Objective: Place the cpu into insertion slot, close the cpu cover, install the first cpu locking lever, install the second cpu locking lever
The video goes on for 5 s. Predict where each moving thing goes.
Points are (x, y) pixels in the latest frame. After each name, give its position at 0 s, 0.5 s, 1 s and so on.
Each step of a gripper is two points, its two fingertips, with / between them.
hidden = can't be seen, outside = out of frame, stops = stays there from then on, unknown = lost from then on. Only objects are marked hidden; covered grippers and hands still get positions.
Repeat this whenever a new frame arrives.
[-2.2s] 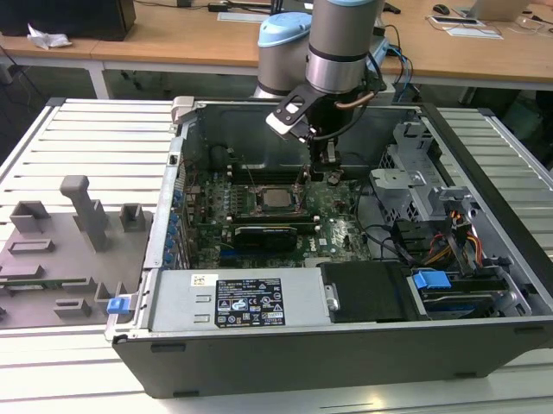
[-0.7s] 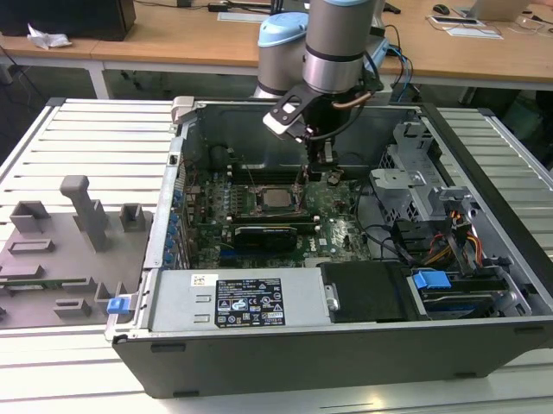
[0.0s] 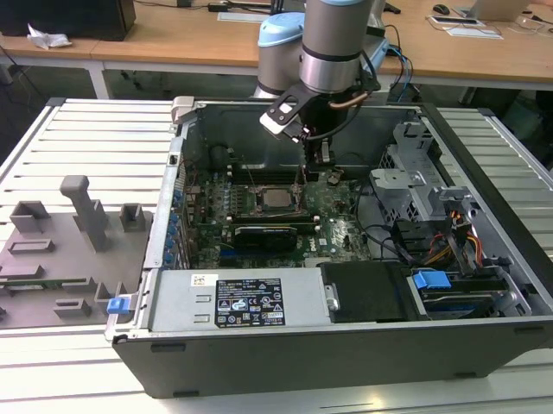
metal CPU socket cover: (299, 186) (298, 186) (298, 185) (292, 187) (278, 198) stops
gripper: (311, 180)/(311, 180) (310, 180)/(310, 180) (309, 180)/(309, 180) (308, 180)/(308, 180) (308, 180)/(308, 180) (307, 180)/(307, 180) (306, 180)/(306, 180) (306, 180)/(306, 180) (305, 180)/(305, 180) (302, 180)/(302, 180) (296, 180)/(296, 180)

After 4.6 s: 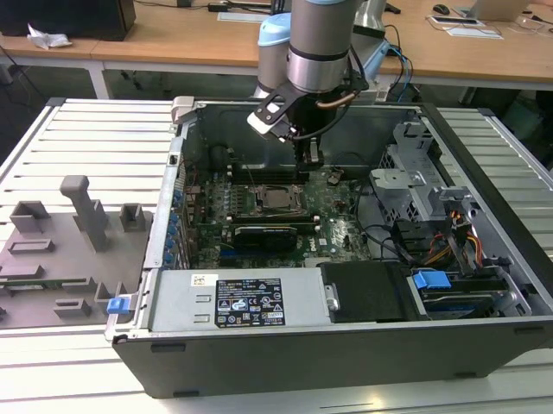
gripper: (302, 180)/(302, 180) (295, 181)/(295, 180) (287, 184)/(287, 184) (282, 189)/(282, 189) (275, 191)/(275, 191) (272, 195)/(272, 195) (269, 197)/(269, 197) (268, 198)/(268, 198) (269, 199)/(269, 199) (271, 199)/(271, 199) (277, 197)/(277, 197)

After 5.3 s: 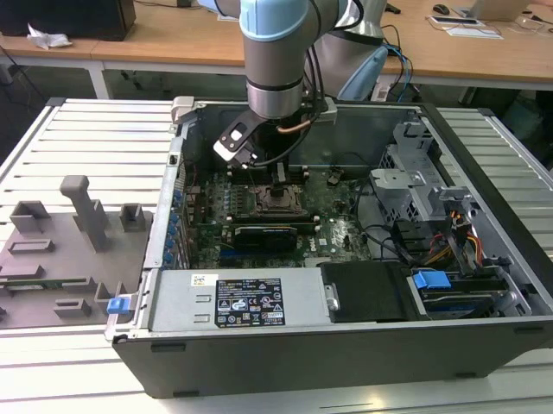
gripper: (277, 196)/(277, 196) (276, 196)/(276, 195) (276, 195)/(276, 195) (276, 195)/(276, 195) (276, 192)/(276, 191) (277, 189)/(277, 189) (277, 180)/(277, 179) (279, 165)/(279, 165) stops

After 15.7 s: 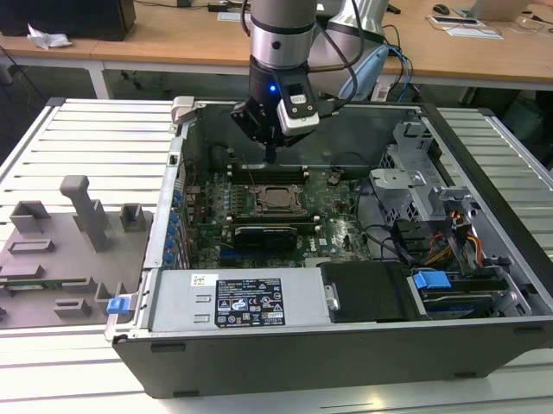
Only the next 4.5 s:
gripper: (270, 161)/(270, 161) (270, 161)/(269, 161) (270, 161)/(269, 161) (269, 161)/(269, 161) (268, 162)/(268, 162) (267, 162)/(266, 162) (262, 162)/(261, 162) (254, 162)/(254, 162) (249, 163)/(249, 163) (245, 163)/(245, 163)

